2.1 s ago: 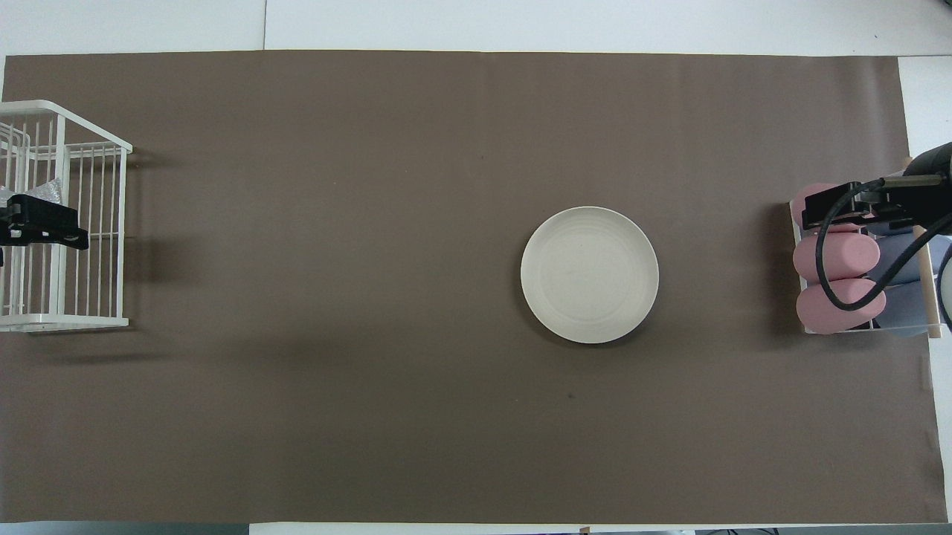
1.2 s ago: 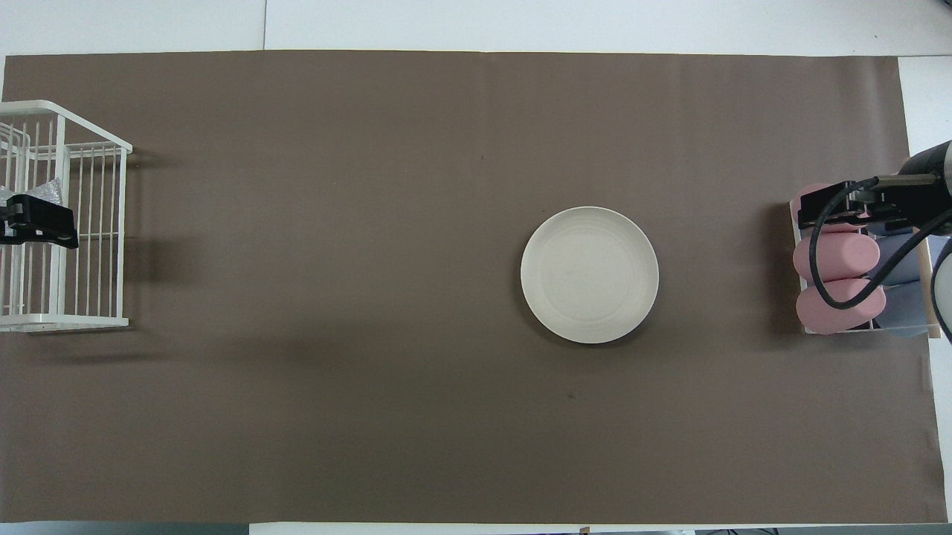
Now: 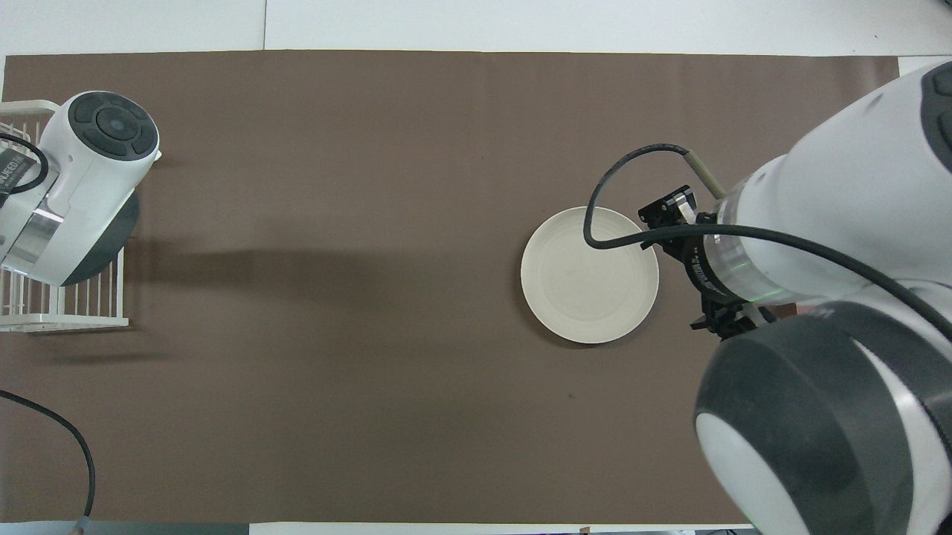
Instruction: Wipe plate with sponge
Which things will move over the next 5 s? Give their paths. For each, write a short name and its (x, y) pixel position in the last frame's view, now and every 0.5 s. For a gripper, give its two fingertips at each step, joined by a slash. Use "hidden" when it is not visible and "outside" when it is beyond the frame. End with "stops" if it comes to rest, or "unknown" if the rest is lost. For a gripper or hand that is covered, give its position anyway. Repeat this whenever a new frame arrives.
silver mesh sponge: hidden hidden hidden (86, 215) (151, 174) (249, 217) (310, 273) (337, 308) (344, 316) (342, 318) (341, 323)
robot's left gripper: (86, 219)/(9, 215) (54, 220)/(33, 219) (39, 211)/(36, 211) (83, 195)/(80, 196) (122, 162)/(121, 164) (224, 217)/(224, 219) (296, 278)/(296, 279) (315, 318)/(315, 318) (320, 319)/(320, 319) stops
robot's right gripper: (692, 319)/(646, 247) (611, 342)/(575, 264) (612, 369)/(572, 292) (598, 363)/(566, 282) (449, 372)/(443, 292) (414, 386)/(407, 302) (406, 376)/(397, 293) (391, 373)/(379, 296) (384, 371)/(374, 295) (361, 366)/(353, 301) (347, 334)/(346, 322)

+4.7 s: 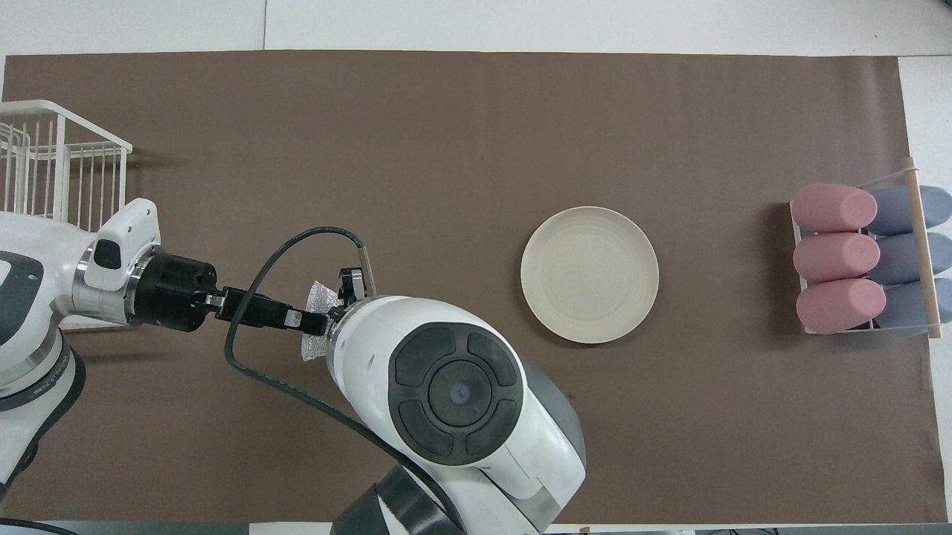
silver mesh sponge: (341, 321) (341, 324) (364, 324) (496, 281) (545, 279) (545, 304) (585, 298) (558, 307) (562, 302) (584, 290) (540, 298)
robot's left gripper: (319, 323)/(320, 323) (320, 325)/(320, 326) (318, 327)/(321, 328) (302, 334)/(306, 334) (274, 311)/(259, 313) (214, 282)/(174, 285) (153, 273)/(93, 271) (144, 273)/(80, 269) stops
robot's right gripper: (350, 347)/(345, 311) (347, 333)/(346, 322) (361, 337)/(358, 327) (523, 288)/(516, 281) (544, 277)/(539, 270) (553, 301)/(548, 295) (602, 284)/(596, 280) (572, 297)/(567, 292) (563, 299)/(558, 294) (596, 280)/(590, 277) (542, 303)/(538, 298)

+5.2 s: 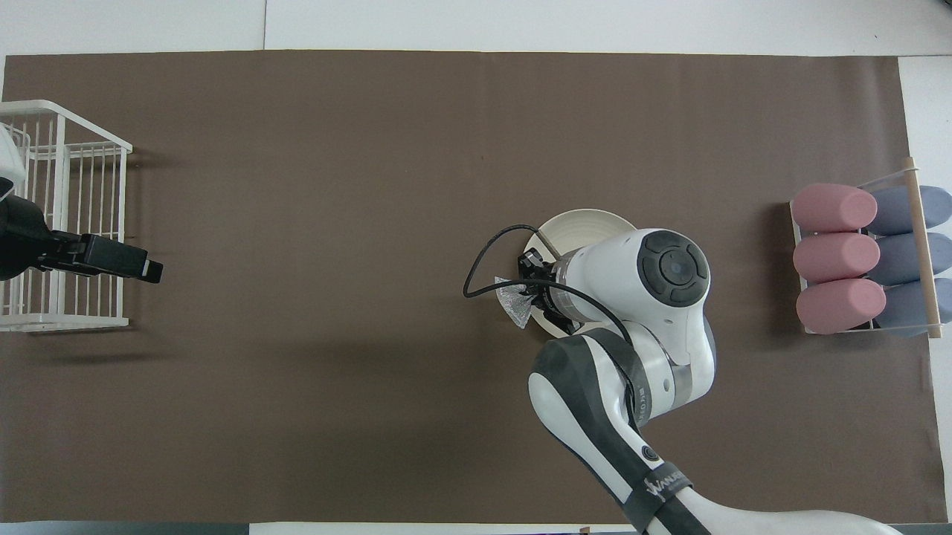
silver mesh sponge: (521, 302) (484, 316) (393, 370) (370, 382) (372, 380) (372, 380) (372, 380) (374, 381) (381, 384) (345, 375) (248, 320)
robot's left gripper: (153, 272)/(89, 267) (161, 272)/(100, 268) (201, 288)/(177, 303) (276, 316)/(270, 327) (341, 348)/(331, 355) (351, 354)/(347, 359) (357, 360)/(356, 361) (357, 360)/(356, 360) (354, 361)/(354, 361) (320, 349)/(320, 349) (228, 291)/(227, 291)
robot's right gripper: (529, 298)/(525, 291) (496, 313)/(492, 304) (409, 377)/(407, 367) (390, 388)/(388, 378) (390, 388)/(388, 378) (390, 387)/(388, 377) (390, 387)/(388, 377) (392, 387)/(389, 374) (439, 388)/(405, 325) (608, 281)/(542, 254) (715, 249)/(648, 243)

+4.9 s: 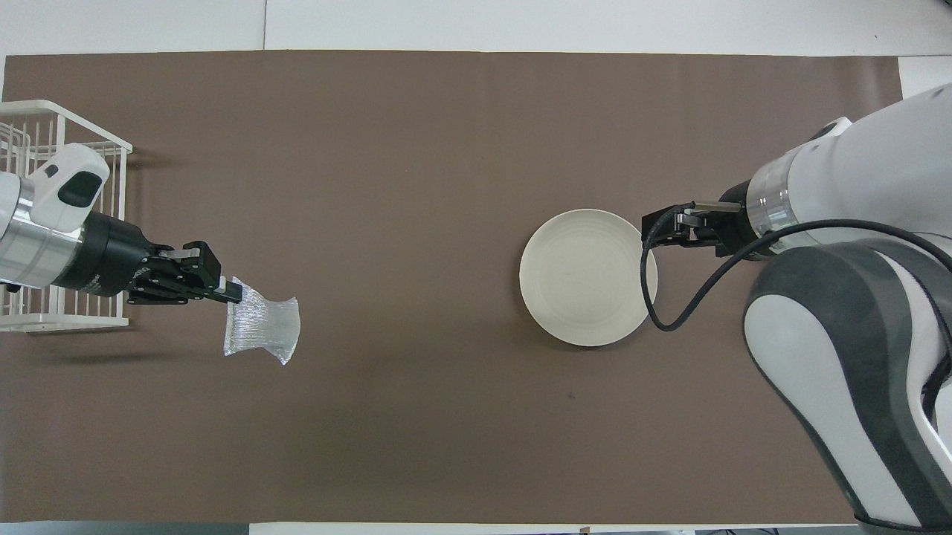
silver mesh sponge: (262, 322) (128, 300) (12, 282) hidden (18, 232) (18, 232) (18, 232) (18, 231) (21, 226) hidden (27, 223)
robot's left gripper: (241, 296)/(240, 296) (113, 266)/(111, 266) outside outside (29, 200)/(28, 200) (37, 203)/(35, 203) (50, 205)/(34, 204) (85, 207)/(9, 201) (94, 207)/(13, 205) (78, 198)/outside (2, 242)/outside
robot's right gripper: (712, 246)/(645, 239) (759, 249)/(691, 255) (816, 251)/(742, 257) (818, 254)/(744, 259) (848, 247)/(770, 251) (906, 228)/(828, 229) (919, 223)/(841, 226) stops

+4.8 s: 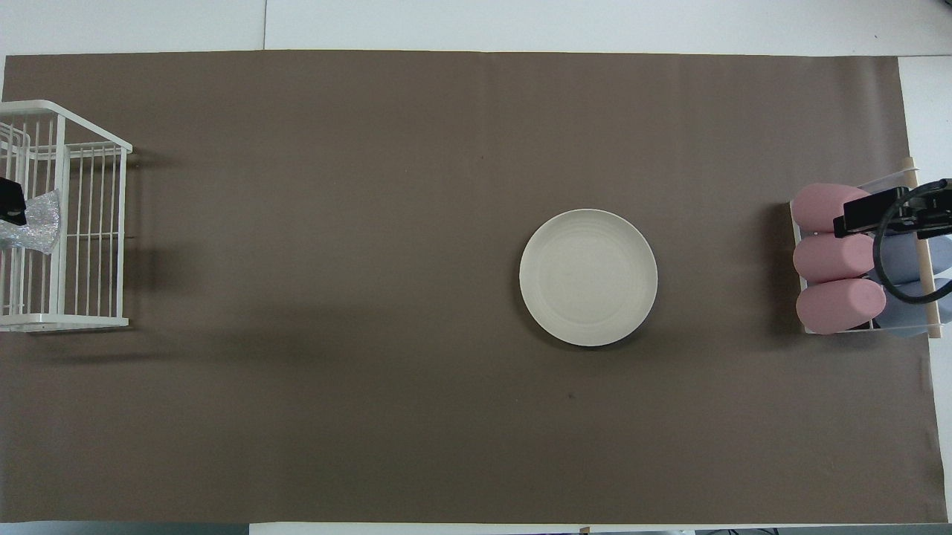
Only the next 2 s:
robot's left gripper: (14, 215)/outside (42, 263)/outside (94, 240)/(16, 261) (92, 245)/(12, 265) (83, 246)/outside

